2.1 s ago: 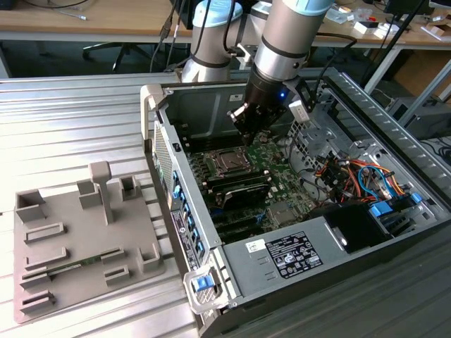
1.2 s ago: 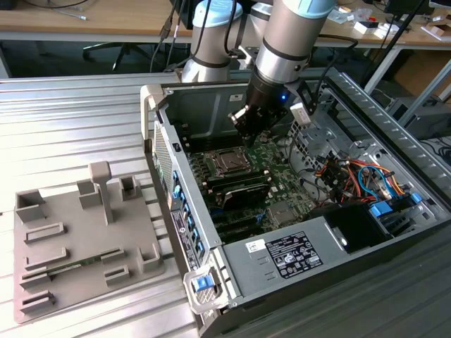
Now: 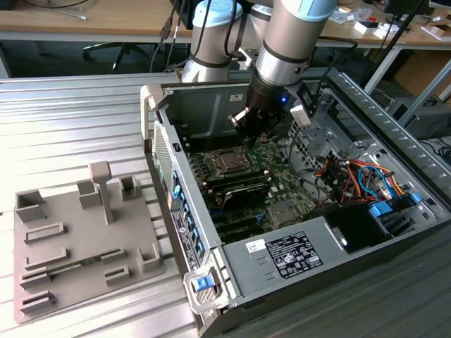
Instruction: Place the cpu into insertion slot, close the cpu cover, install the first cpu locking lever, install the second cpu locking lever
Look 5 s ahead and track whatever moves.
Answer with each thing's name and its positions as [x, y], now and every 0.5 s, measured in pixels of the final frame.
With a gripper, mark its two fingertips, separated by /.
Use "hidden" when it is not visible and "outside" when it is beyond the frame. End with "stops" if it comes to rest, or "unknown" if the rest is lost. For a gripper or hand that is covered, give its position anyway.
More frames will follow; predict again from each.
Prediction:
gripper: [250, 143]/[250, 143] [250, 143]/[250, 143] [250, 146]/[250, 146] [250, 147]/[249, 147] [249, 148]/[249, 148] [249, 149]/[249, 149] [249, 151]/[249, 151] [249, 152]/[249, 152] [250, 154]/[250, 154] [250, 156]/[250, 156] [251, 158]/[250, 158]

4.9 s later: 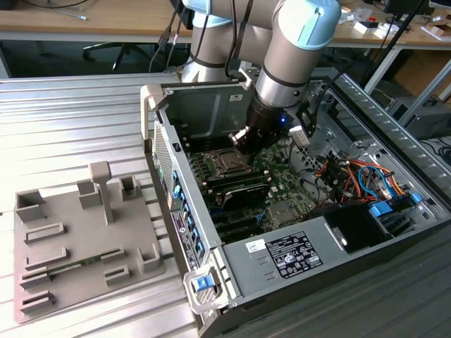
gripper: [251, 157]/[250, 157] [250, 158]/[250, 158] [250, 159]/[250, 160] [249, 161]/[249, 161] [246, 163]/[246, 163] [245, 163]/[245, 164] [242, 164]/[242, 165] [240, 165]/[240, 165] [238, 166]/[238, 166] stops

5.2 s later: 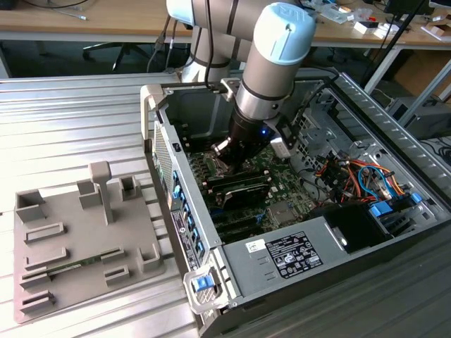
gripper: [236, 167]/[236, 167] [235, 167]/[235, 167] [233, 167]/[232, 167] [229, 168]/[229, 168] [224, 169]/[224, 169] [222, 170]/[222, 170] stops

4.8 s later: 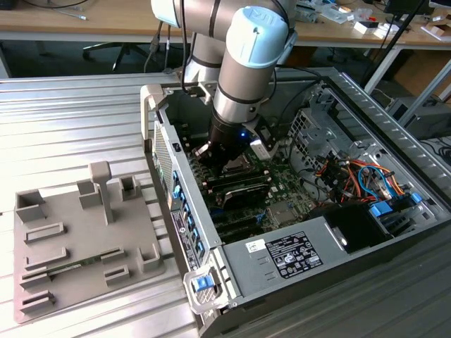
metal cpu locking lever: [233, 173] [233, 173] [236, 166] stops
gripper: [219, 170]/[219, 170] [219, 168]/[219, 168] [220, 166]/[219, 166] [221, 162]/[220, 162] [221, 160]/[221, 160] [223, 157]/[222, 157] [227, 155]/[227, 155] [236, 153]/[235, 153] [245, 151]/[244, 151] [251, 151]/[251, 151] [253, 153]/[253, 153]

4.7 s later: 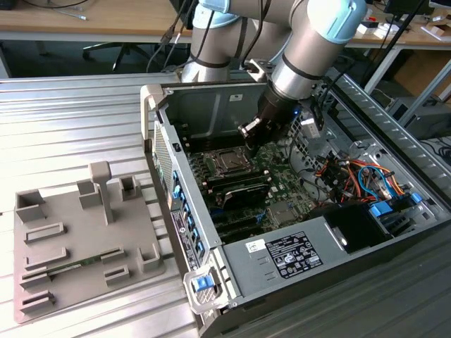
metal cpu locking lever: [237, 164] [237, 164] [237, 164] [237, 164] [237, 164] [236, 165] [235, 168] [234, 170] stops
gripper: [252, 151]/[252, 151] [253, 154]/[253, 154] [254, 157]/[254, 157] [253, 159]/[253, 160] [252, 160]/[252, 161] [252, 161]/[251, 162] [248, 163]/[248, 163] [244, 164]/[244, 164] [241, 165]/[240, 166] [236, 167]/[235, 167] [232, 168]/[232, 168]

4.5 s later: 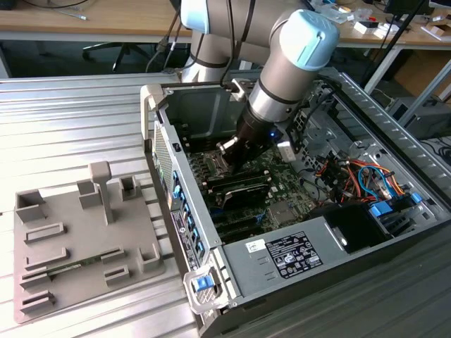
gripper: [236, 167]/[235, 167] [232, 168]/[232, 168] [229, 169]/[229, 169] [226, 170]/[226, 170] [224, 170]/[224, 171] [223, 170]/[223, 170] [221, 169]/[221, 169] [219, 168]/[219, 168] [218, 168]/[218, 169] [218, 168]/[218, 168] [220, 160]/[220, 160]

